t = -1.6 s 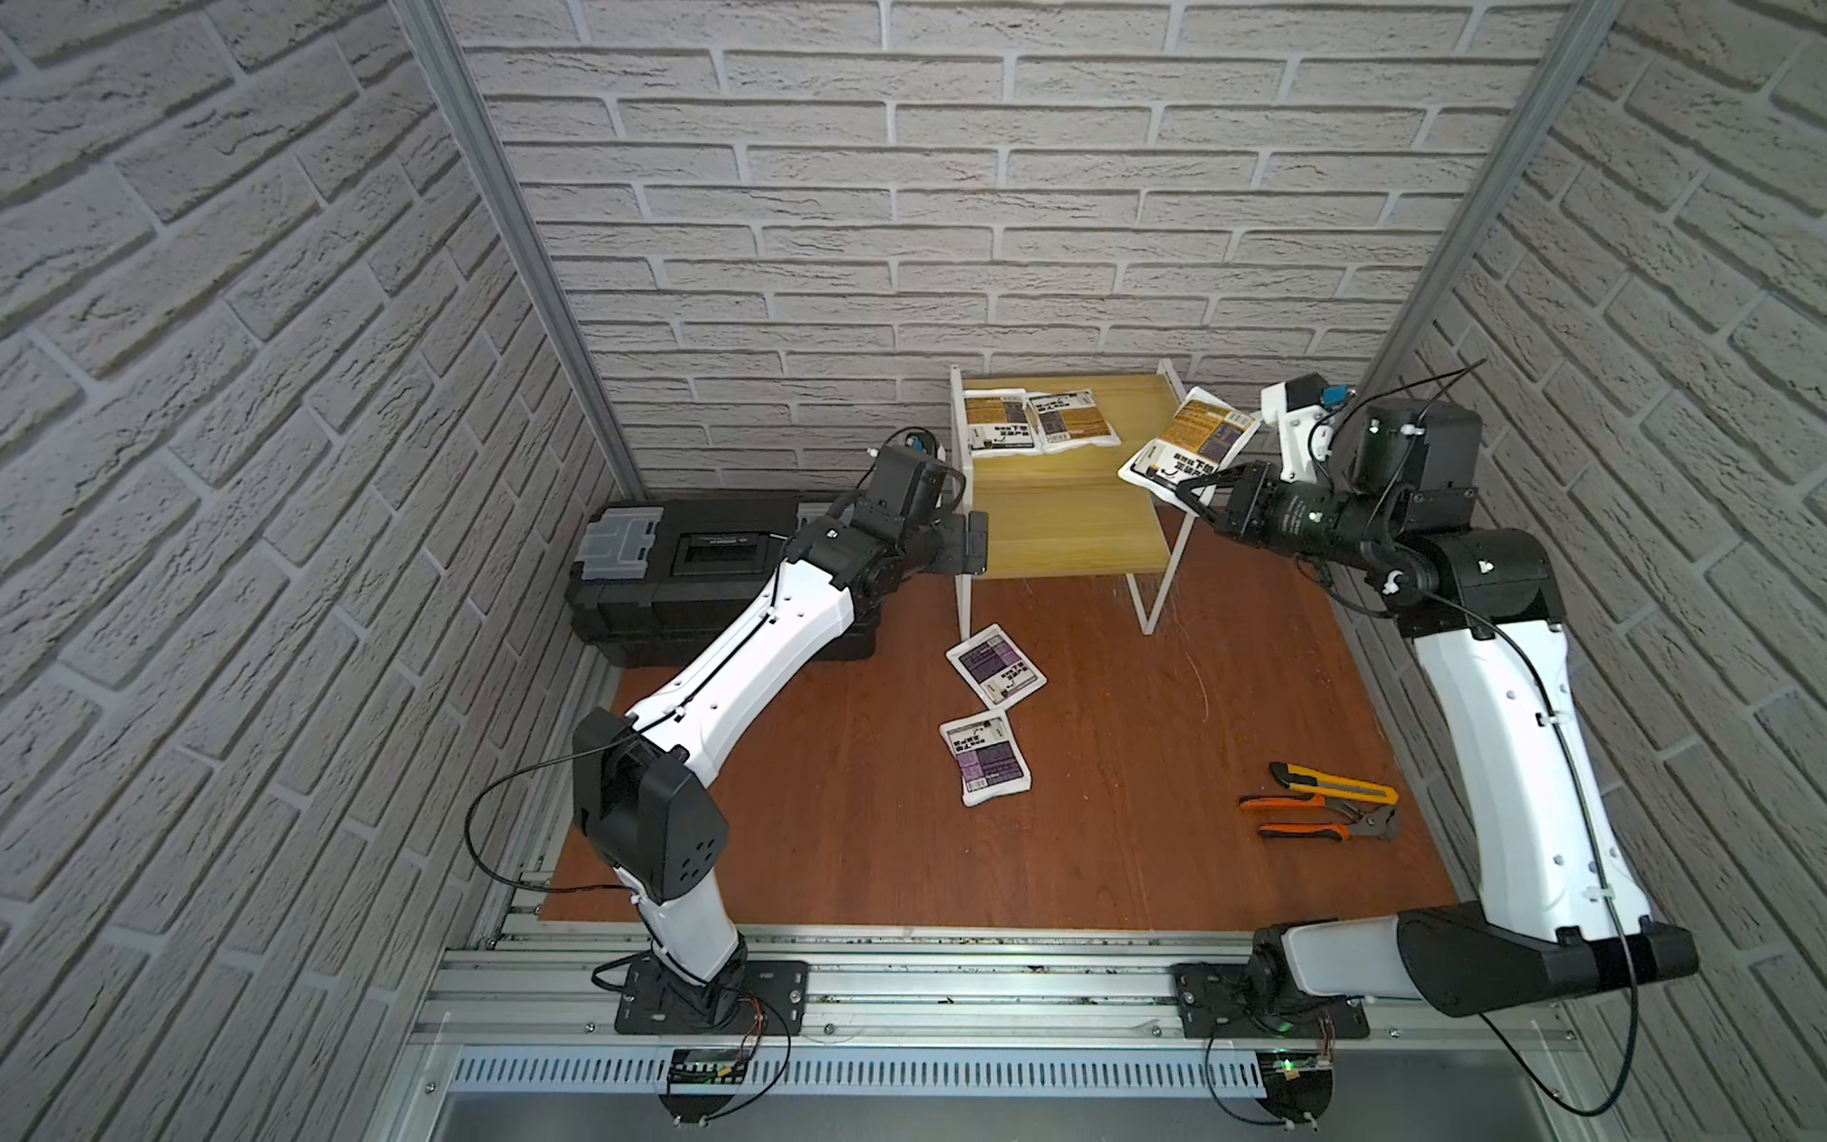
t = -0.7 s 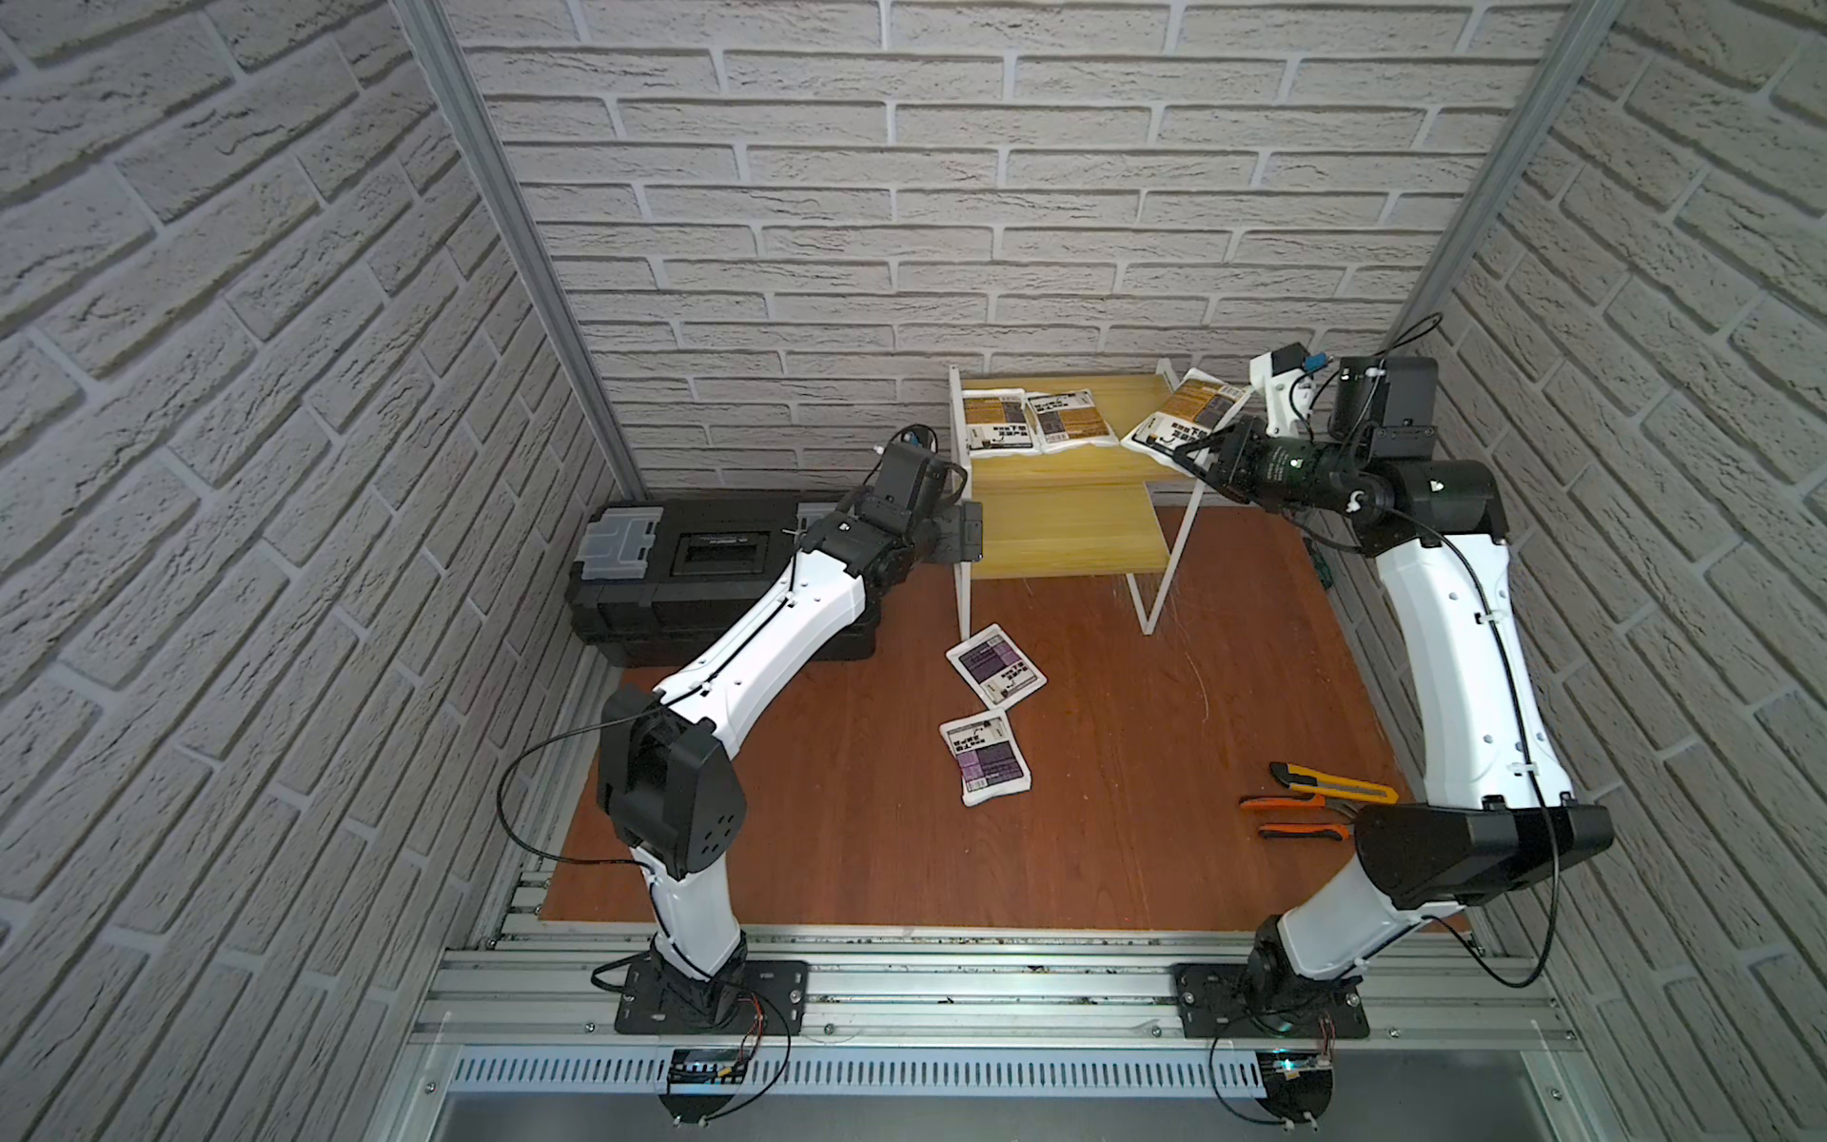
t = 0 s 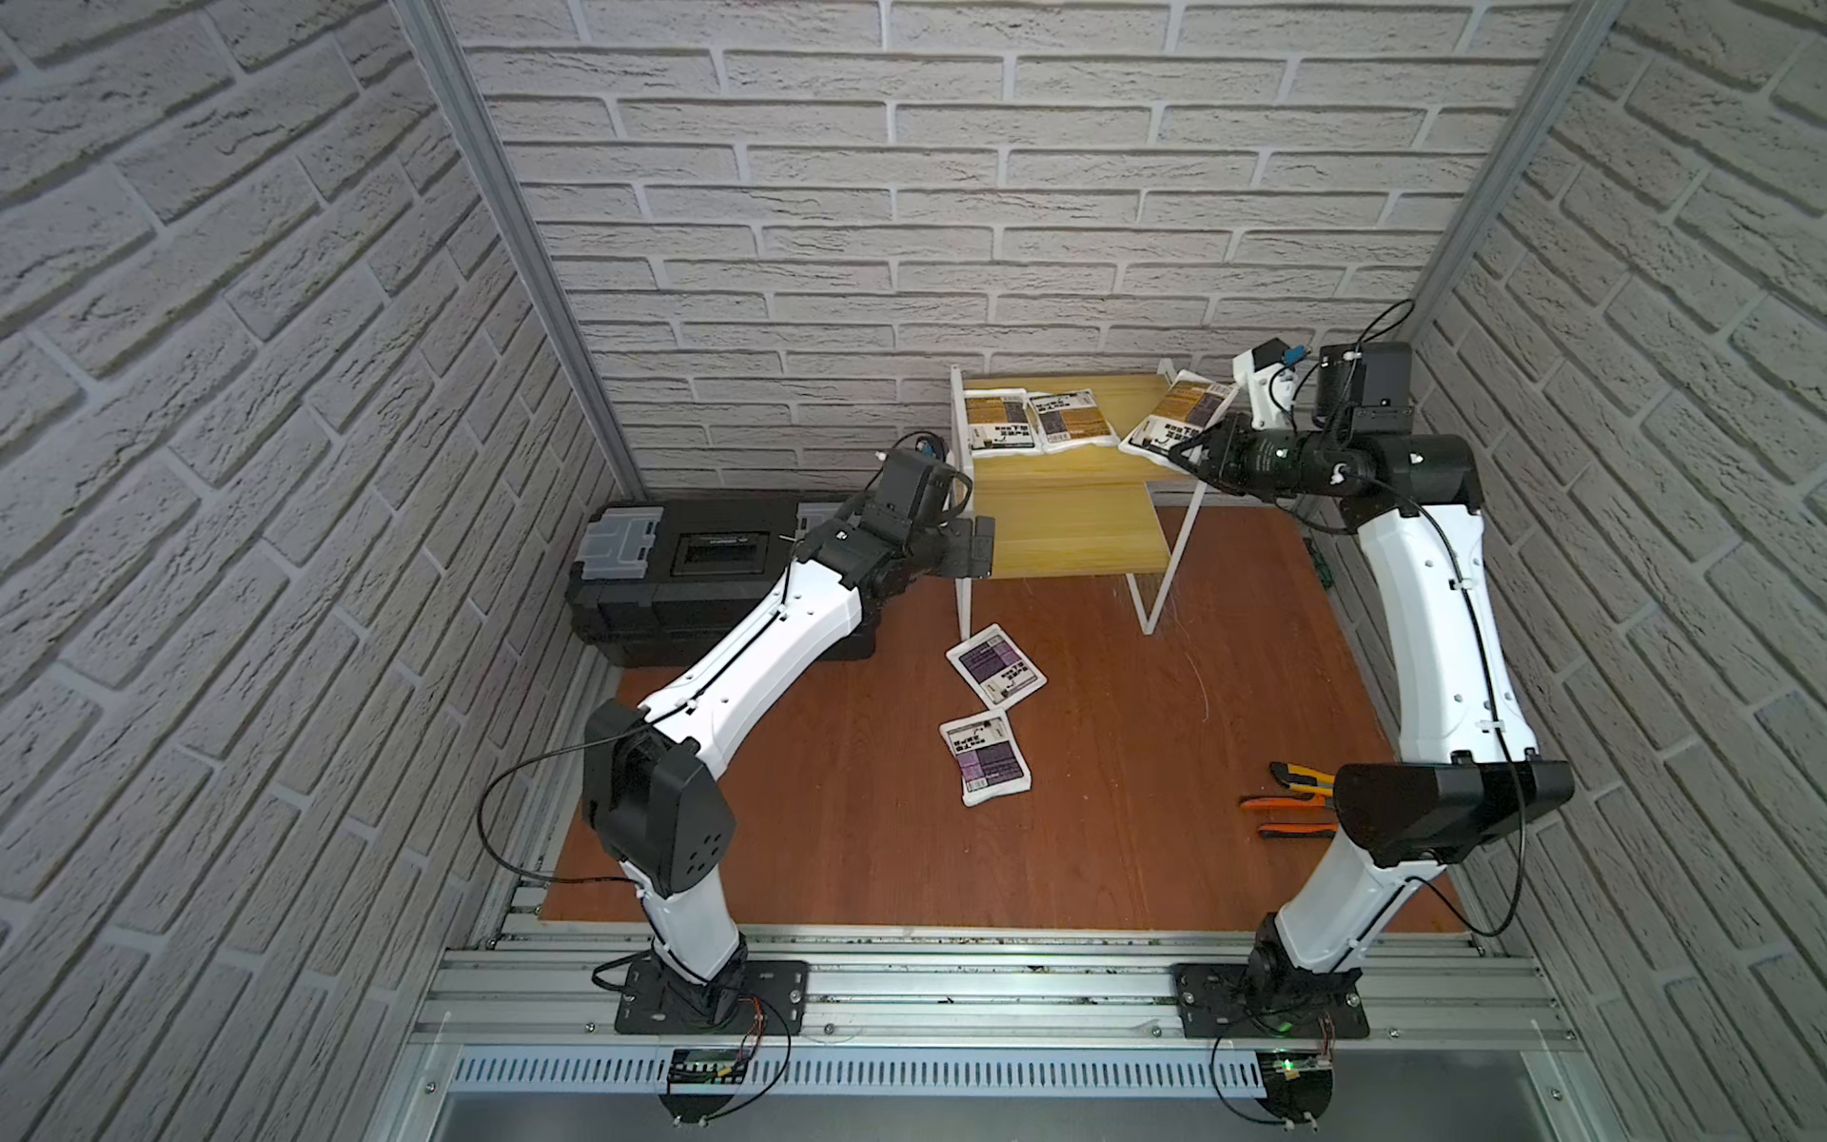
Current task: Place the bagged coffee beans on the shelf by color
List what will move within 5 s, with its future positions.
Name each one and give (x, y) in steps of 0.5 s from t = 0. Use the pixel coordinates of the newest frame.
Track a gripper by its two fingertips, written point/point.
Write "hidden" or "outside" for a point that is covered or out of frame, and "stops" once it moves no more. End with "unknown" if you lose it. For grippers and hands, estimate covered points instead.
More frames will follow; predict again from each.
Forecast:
robot's right gripper: (1175, 453)/(1178, 454) (1163, 450)/(1167, 452) (1157, 451)/(1178, 459) (1173, 453)/(1176, 454) (1189, 431)/(1191, 433) (1162, 438)/(1187, 450) (1162, 429)/(1188, 444) (1201, 396)/(1235, 414) (1152, 439)/(1186, 455) (1136, 429)/(1170, 447) (1133, 416)/(1167, 434)

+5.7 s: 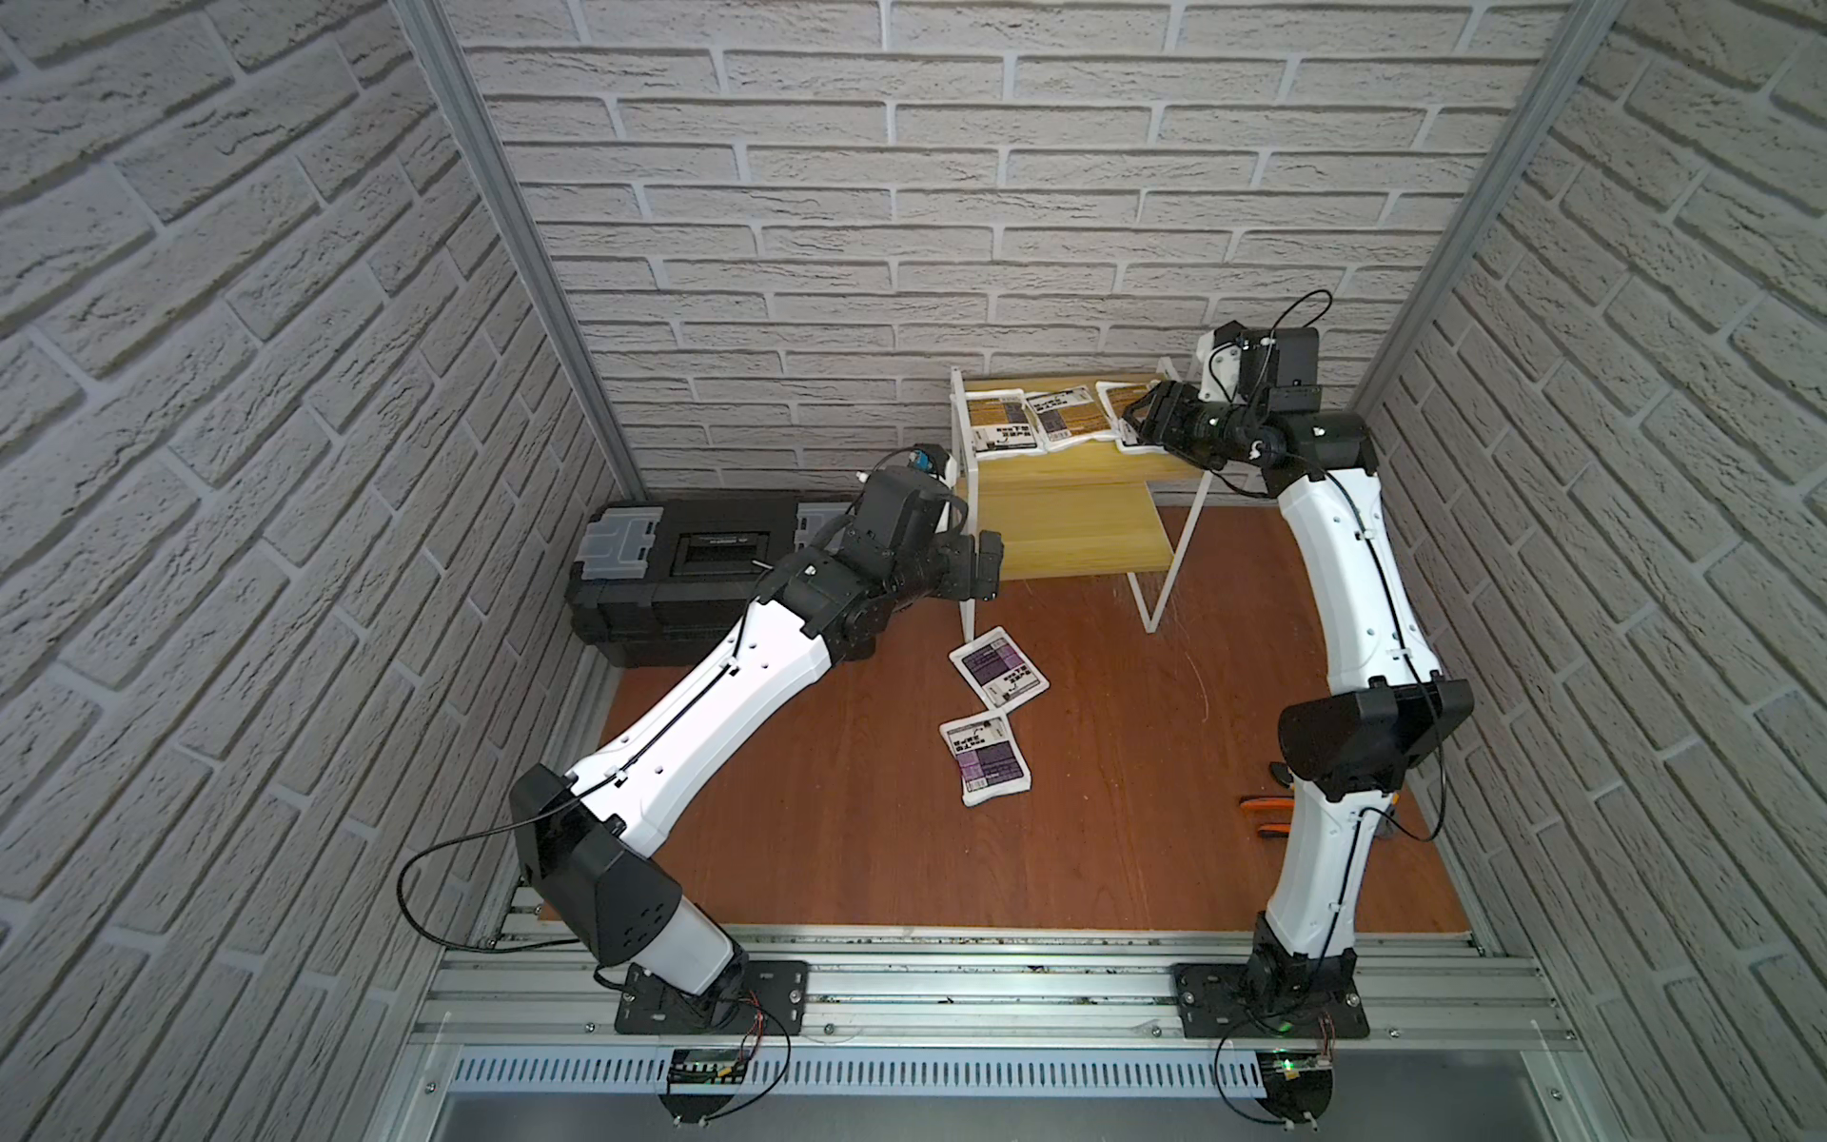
robot's left gripper: (923, 542)/(998, 550) (918, 547)/(994, 554) (874, 592)/(950, 599) (846, 686)/(918, 695) (875, 718)/(940, 733) (887, 717)/(950, 736) stops
robot's right gripper: (1128, 411)/(1161, 429) (1145, 385)/(1178, 405) (1170, 438)/(1201, 457) (1111, 650)/(1143, 667) (1062, 773)/(1097, 787) (1039, 775)/(1072, 803) (1042, 787)/(1072, 825) (1005, 774)/(1034, 811) (988, 761)/(1014, 797) (983, 753)/(1008, 782) (984, 758)/(997, 772)

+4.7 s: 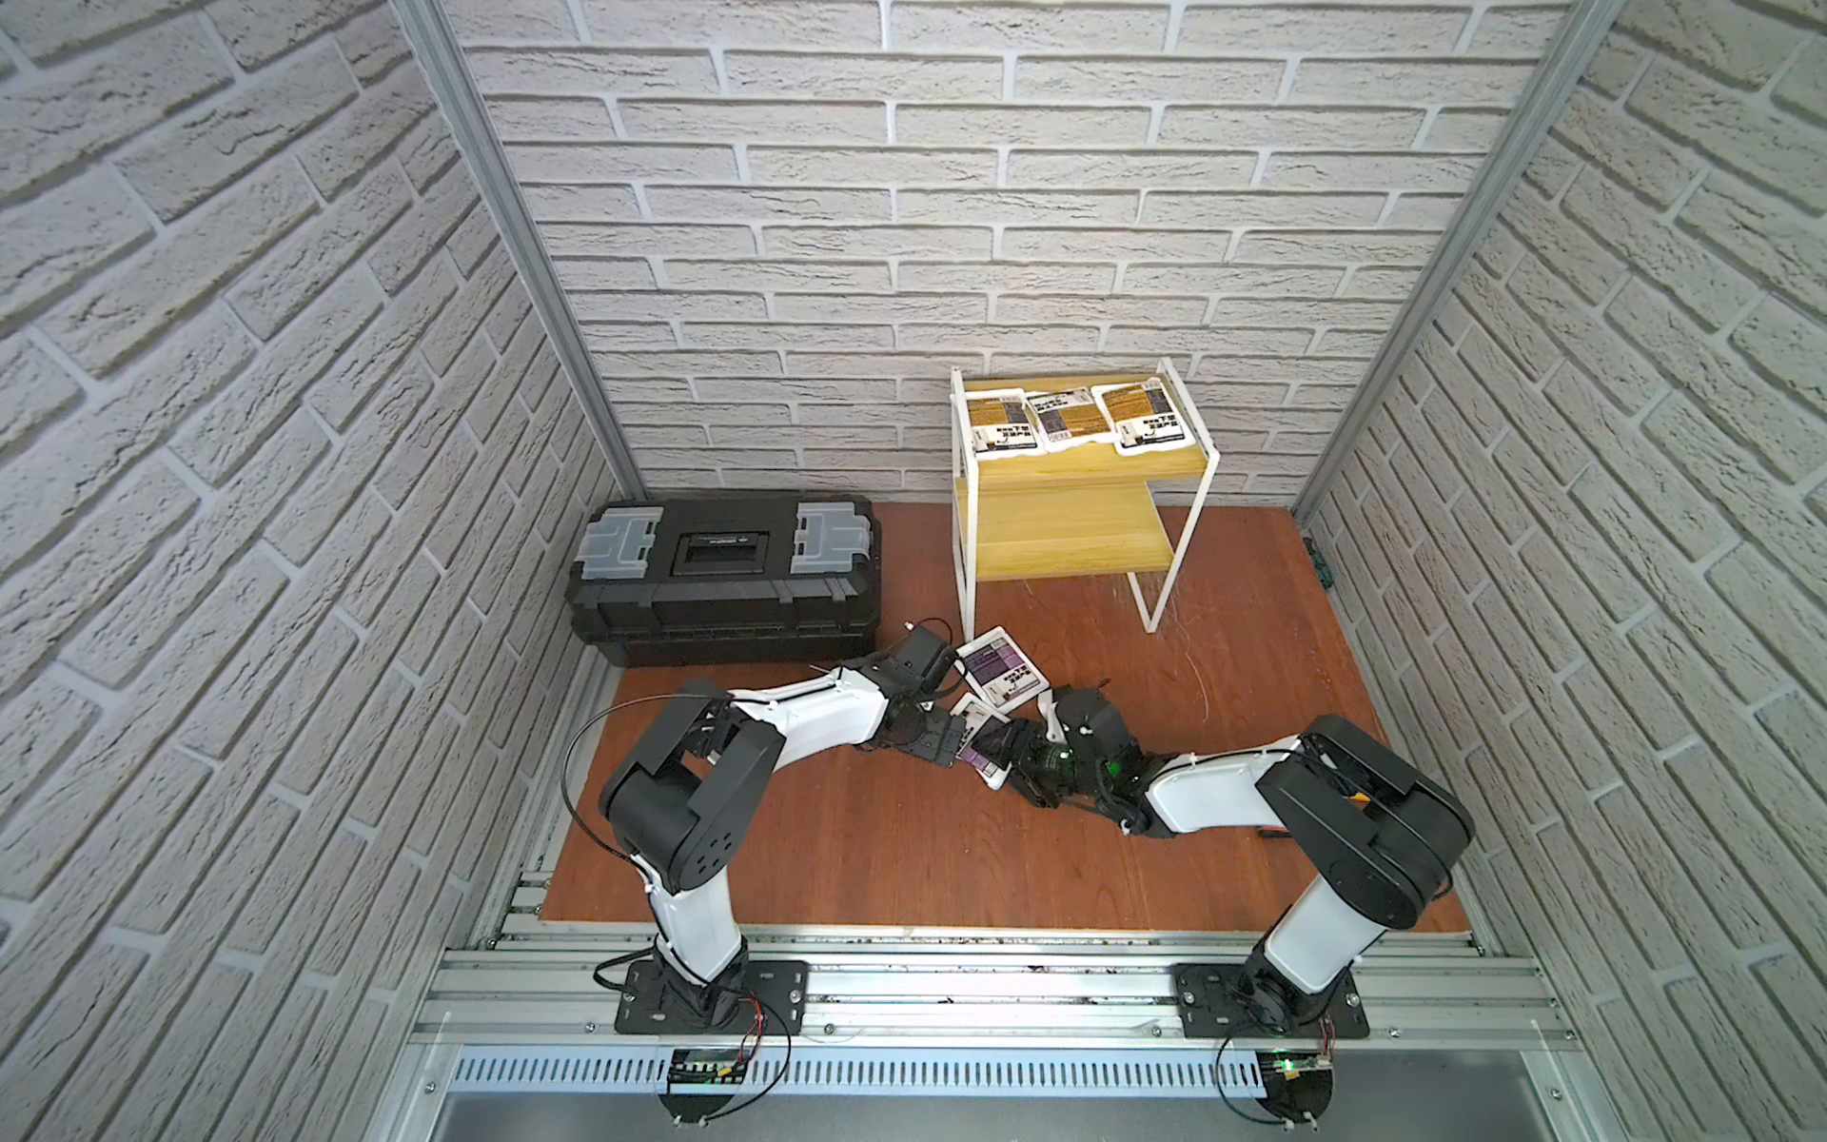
purple coffee bag: (985, 742) (985, 739) (1005, 762) (1036, 762) (1070, 708) (1060, 642) (1043, 578) (1026, 534) (1009, 522) stops
robot's left gripper: (888, 728)/(949, 747) (889, 728)/(950, 748) (887, 735)/(950, 755) (871, 700)/(942, 710) (845, 632)/(917, 622) (850, 588)/(913, 563) (836, 572)/(895, 542) stops
robot's right gripper: (977, 749)/(998, 774) (991, 767)/(997, 773) (1013, 790)/(1017, 793) (1045, 783)/(1049, 786) (1070, 734)/(1072, 737) (1062, 650)/(1064, 653) (1029, 587)/(1030, 591) (1015, 540)/(1017, 544) (999, 534)/(1000, 538) (988, 519)/(996, 543) (984, 517)/(996, 552)

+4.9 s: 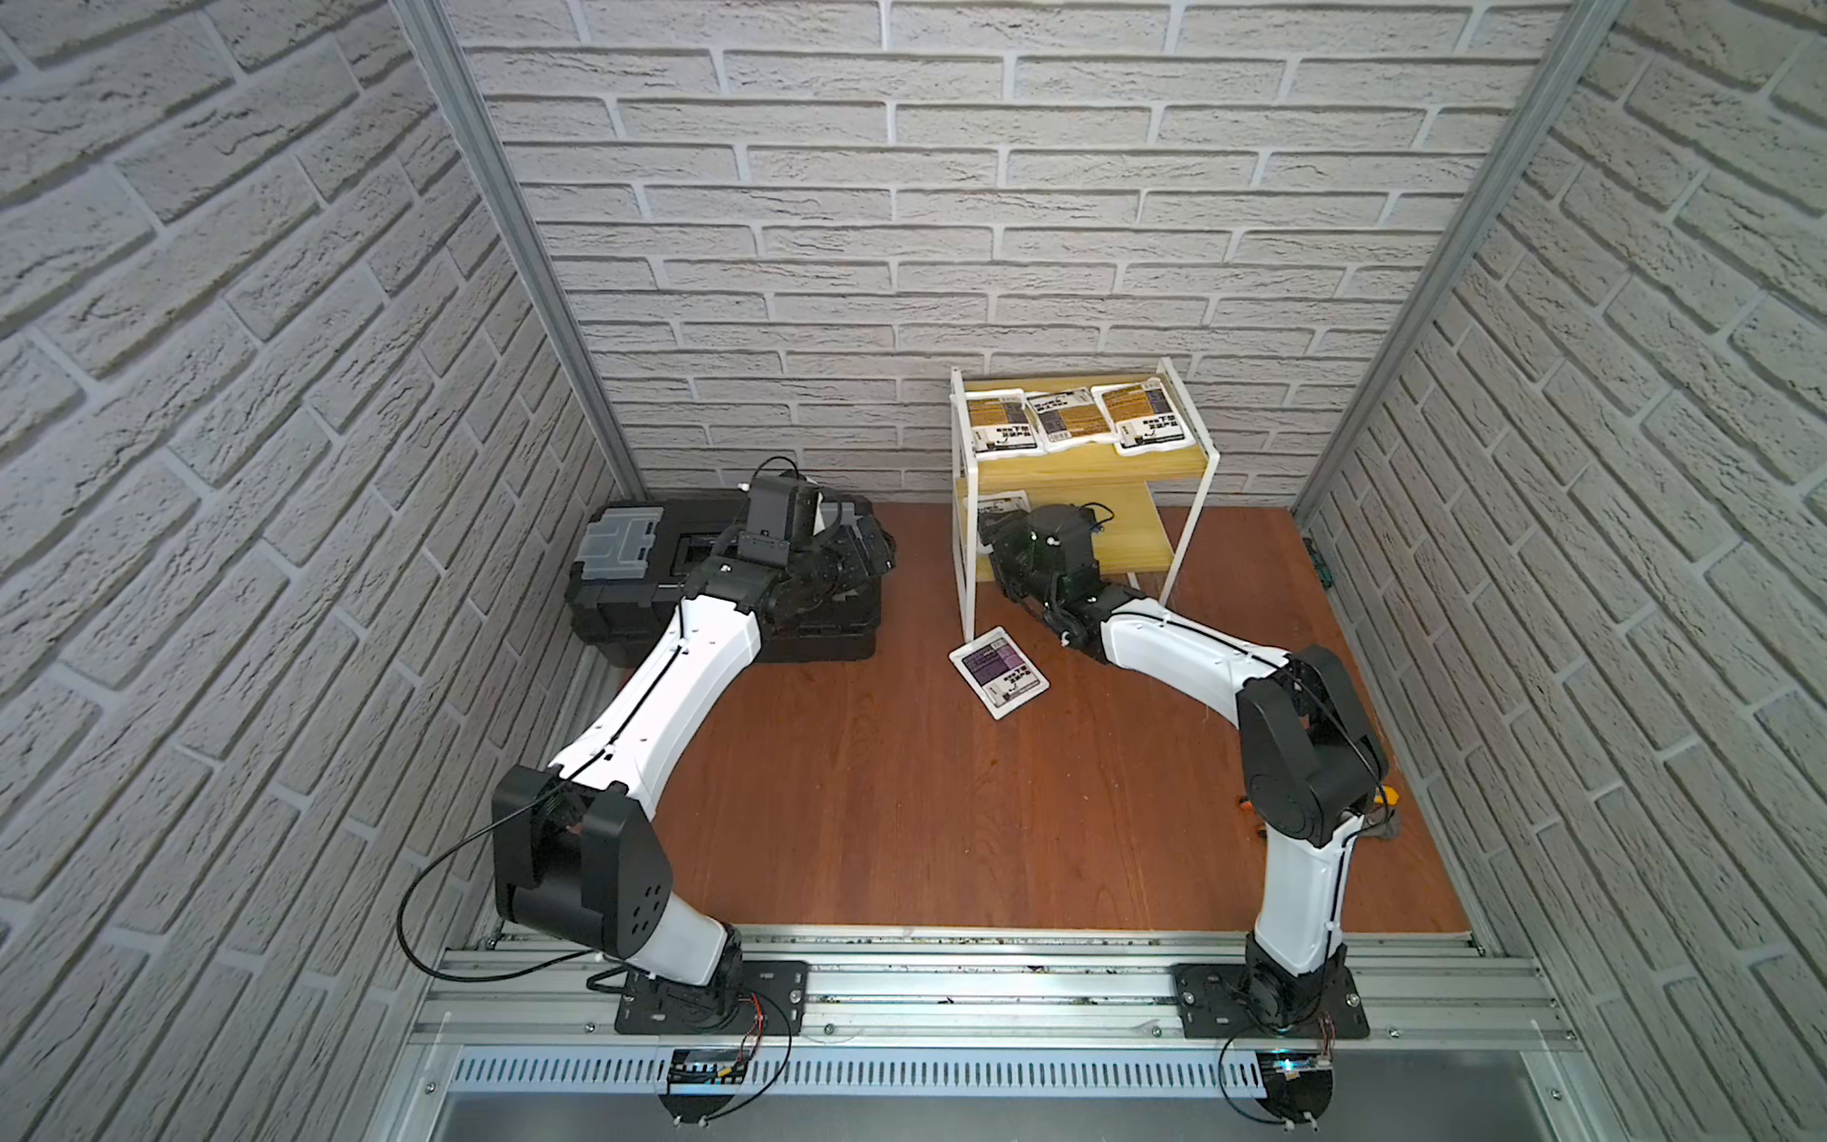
purple coffee bag: (996, 671) (996, 671) (996, 671) (996, 671) (996, 671) (995, 673) (966, 681) (950, 685) (951, 685) (953, 713) (947, 735)
robot's left gripper: (834, 574)/(892, 544) (836, 574)/(897, 548) (872, 644)/(942, 644) (888, 677)/(954, 683) (876, 690)/(942, 698) (869, 693)/(936, 700) (860, 689)/(927, 695) (876, 673)/(939, 679) (897, 672)/(958, 685) (911, 692)/(970, 714) (871, 720)/(936, 739)
robot's right gripper: (983, 514)/(993, 547) (997, 552)/(1013, 588) (1047, 646)/(1072, 679) (1066, 704)/(1099, 729) (1042, 691)/(1075, 712) (1015, 652)/(1045, 670) (937, 723)/(967, 731) (1033, 746)/(1067, 759) (1052, 739)/(1086, 755) (1049, 732)/(1082, 750) (1010, 710)/(1040, 728)

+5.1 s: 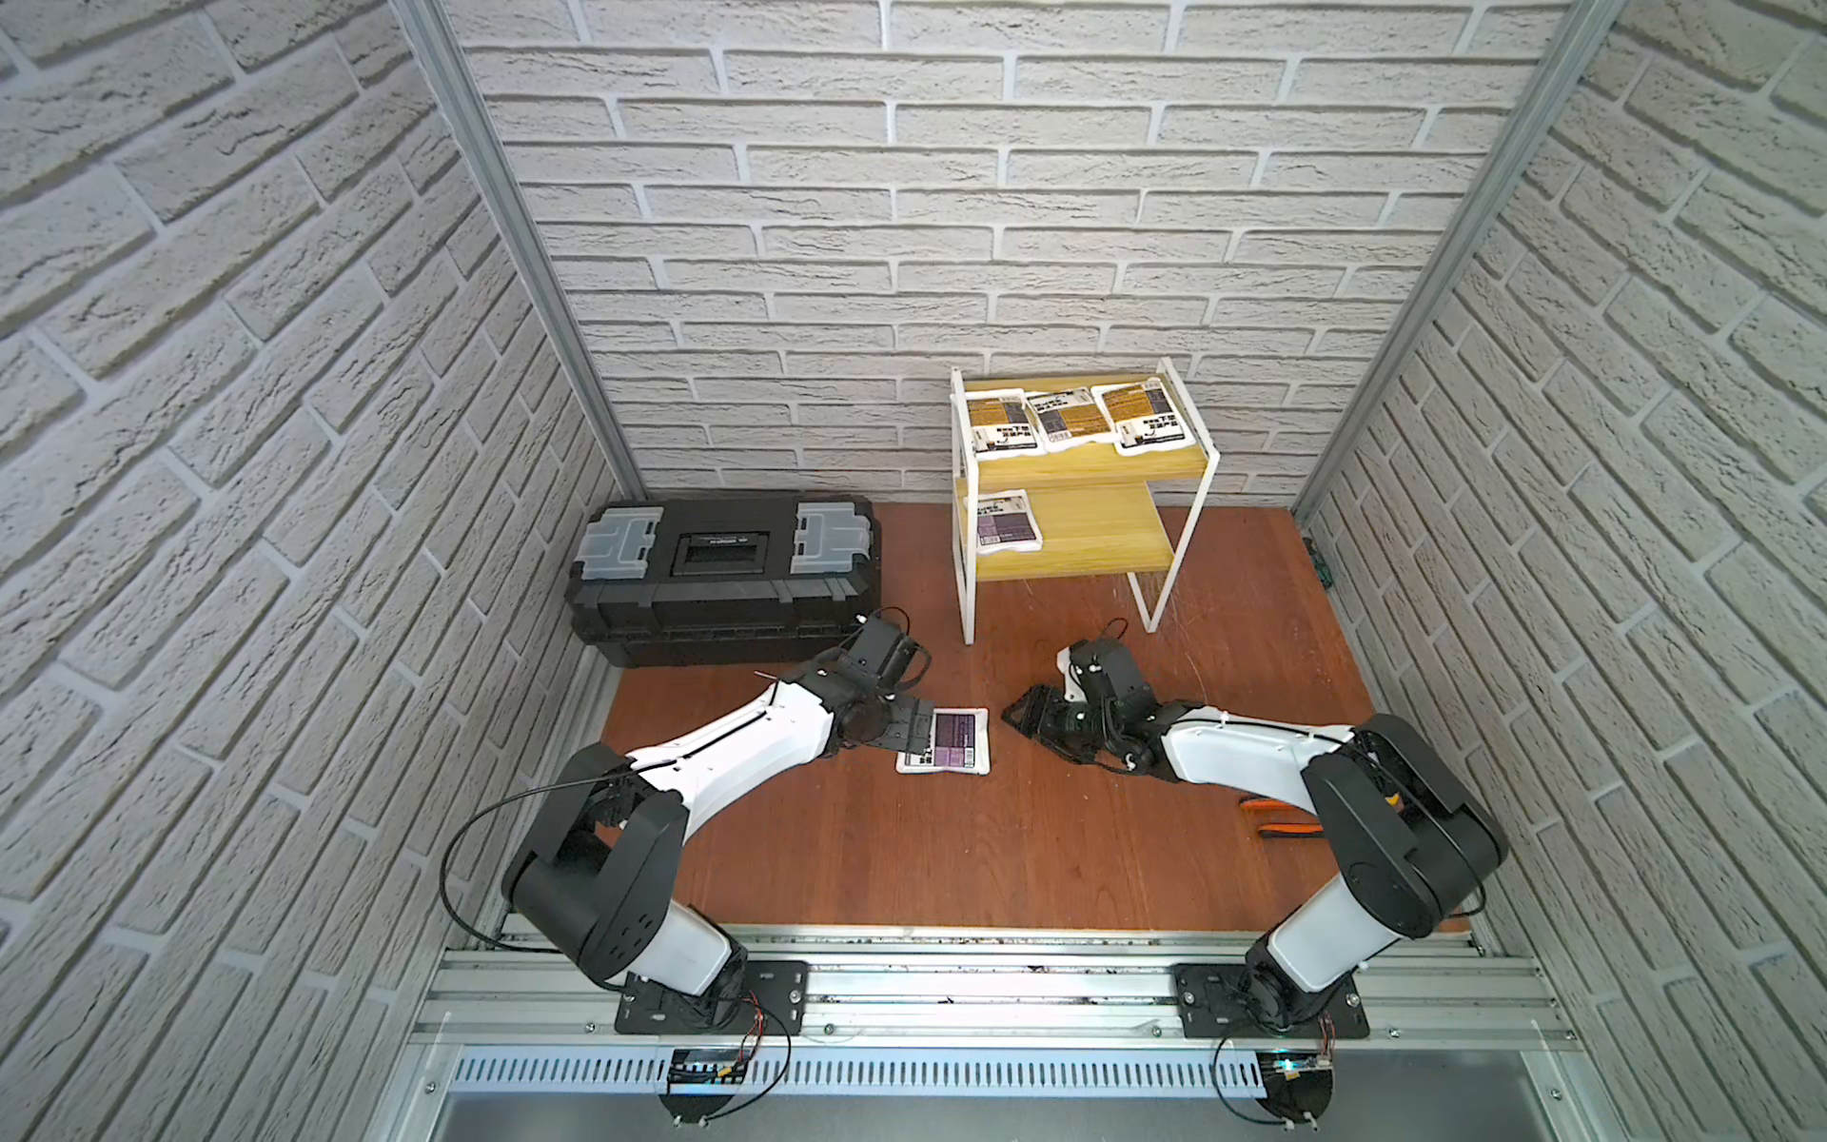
purple coffee bag: (945, 739) (945, 739) (947, 742) (955, 754) (991, 727) (1064, 687) (1114, 636) (1113, 573) (1099, 533) (1086, 520) (1078, 520)
robot's left gripper: (854, 718)/(920, 729) (832, 740)/(897, 743) (836, 741)/(901, 746) (838, 740)/(902, 746) (847, 694)/(915, 694) (856, 654)/(923, 635) (880, 619)/(936, 586) (866, 596)/(918, 560) stops
robot's right gripper: (1004, 715)/(1033, 732) (973, 729)/(999, 746) (959, 731)/(977, 745) (978, 758)/(979, 759) (1013, 737)/(1014, 738) (1088, 698)/(1089, 700) (1133, 663)/(1133, 665) (1121, 590)/(1121, 592) (1105, 548)/(1105, 550) (1093, 529)/(1093, 531) (1087, 526)/(1087, 528)

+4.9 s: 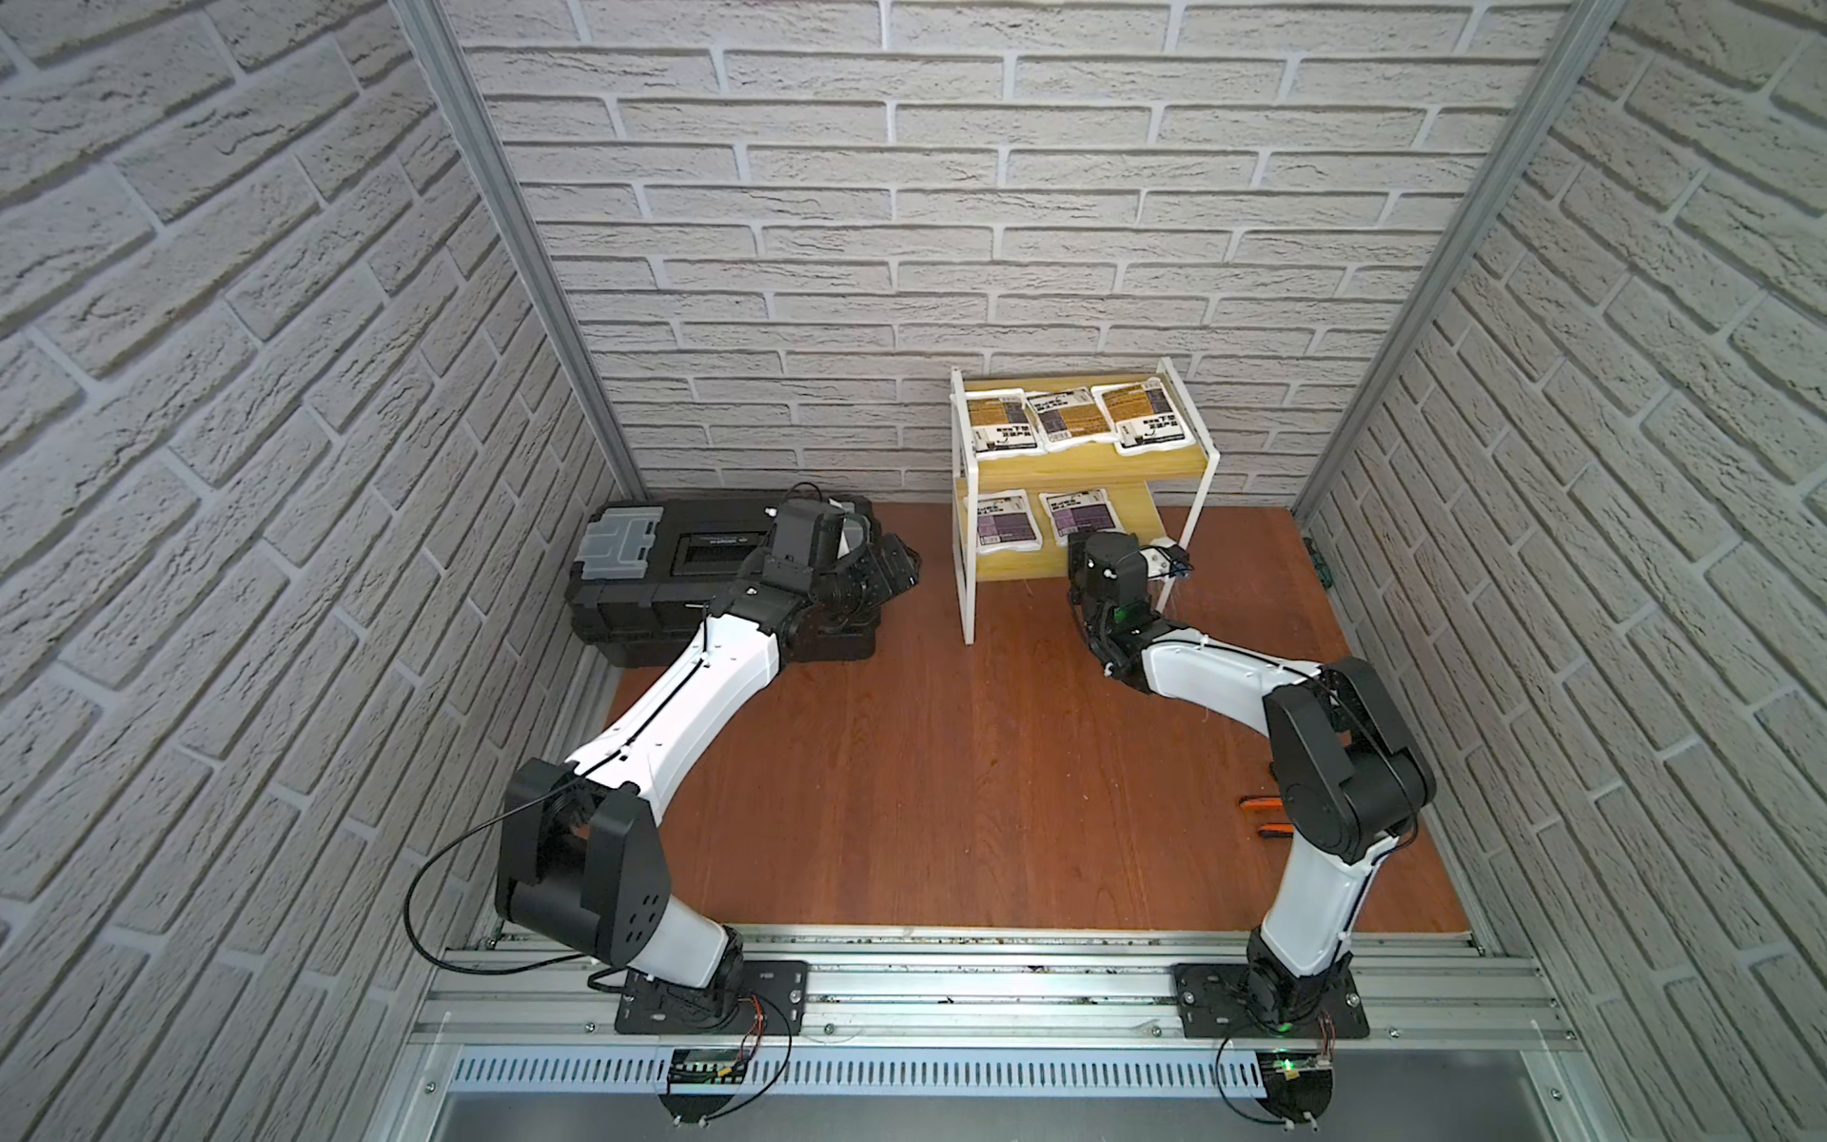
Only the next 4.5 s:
robot's left gripper: (864, 593)/(918, 560) (864, 594)/(918, 561) (863, 597)/(917, 564) (851, 603)/(908, 572) (792, 619)/(862, 604) (759, 599)/(839, 614) (674, 646)/(754, 650) (680, 671)/(751, 671) (699, 672)/(765, 673) (699, 669)/(766, 670)
robot's right gripper: (1088, 527)/(1088, 529) (1082, 511)/(1081, 537) (1087, 509)/(1087, 550) (1104, 562)/(1115, 607) (1167, 626)/(1201, 681) (1220, 591)/(1300, 621) (1241, 630)/(1321, 651) (1198, 673)/(1268, 687) (1167, 658)/(1235, 661) (1166, 659)/(1234, 661)

